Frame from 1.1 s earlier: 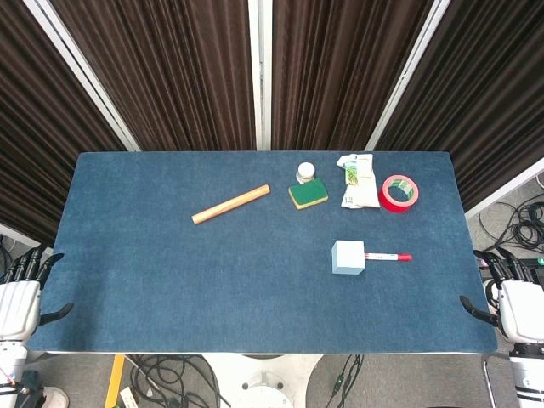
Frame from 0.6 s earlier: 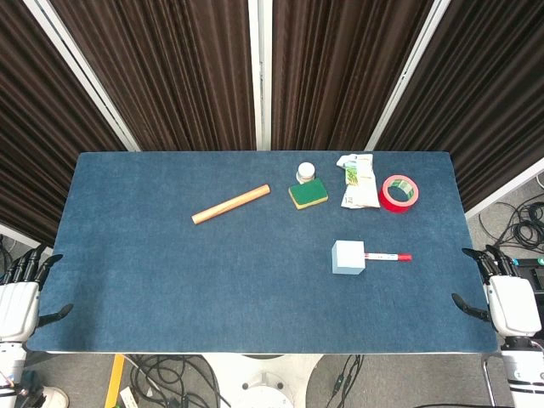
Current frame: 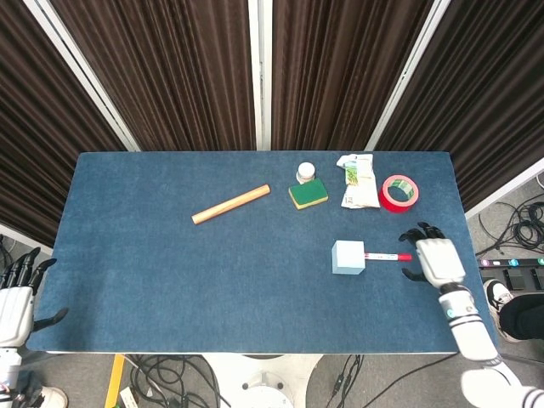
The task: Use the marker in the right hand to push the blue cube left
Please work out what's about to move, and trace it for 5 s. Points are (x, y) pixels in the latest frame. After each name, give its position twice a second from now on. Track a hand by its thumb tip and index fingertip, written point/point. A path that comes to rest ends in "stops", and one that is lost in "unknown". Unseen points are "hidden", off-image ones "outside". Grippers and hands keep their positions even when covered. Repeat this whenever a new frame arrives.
light blue cube: (348, 258) (348, 258) (348, 258) (348, 258) (348, 258) (348, 258) (323, 261) (300, 266) (294, 268) (278, 268) (255, 268)
red and white marker: (388, 257) (388, 257) (388, 257) (388, 257) (388, 258) (388, 258) (362, 258) (345, 260) (342, 265) (318, 268) (295, 269)
right robot hand: (403, 269)/(400, 240) (384, 265)/(381, 247) (380, 263)/(378, 251) (379, 261)/(377, 252) (379, 262)/(377, 252) (381, 261)/(379, 252) (356, 262)/(352, 252) (339, 265)/(335, 254) (337, 269)/(332, 259) (313, 272)/(307, 262) (292, 273)/(285, 261)

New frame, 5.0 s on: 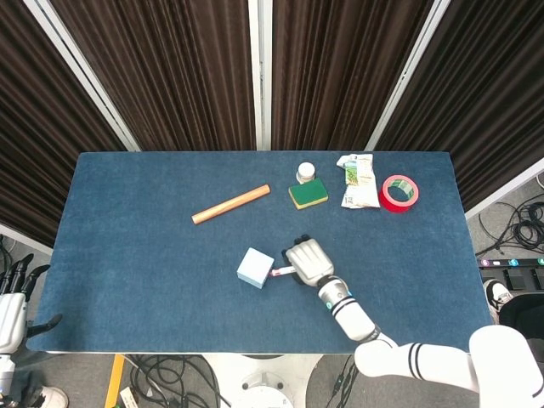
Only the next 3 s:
light blue cube: (255, 268) (255, 268) (235, 265) (218, 266) stops
red and white marker: (295, 269) (304, 266) (277, 263) (260, 262) (317, 252) (351, 252) (348, 237)
right robot hand: (292, 273)/(285, 261) (301, 270)/(295, 258) (273, 267)/(264, 253) (256, 266)/(247, 252) (315, 257)/(308, 241) (348, 261)/(341, 244) (373, 253)/(372, 214)

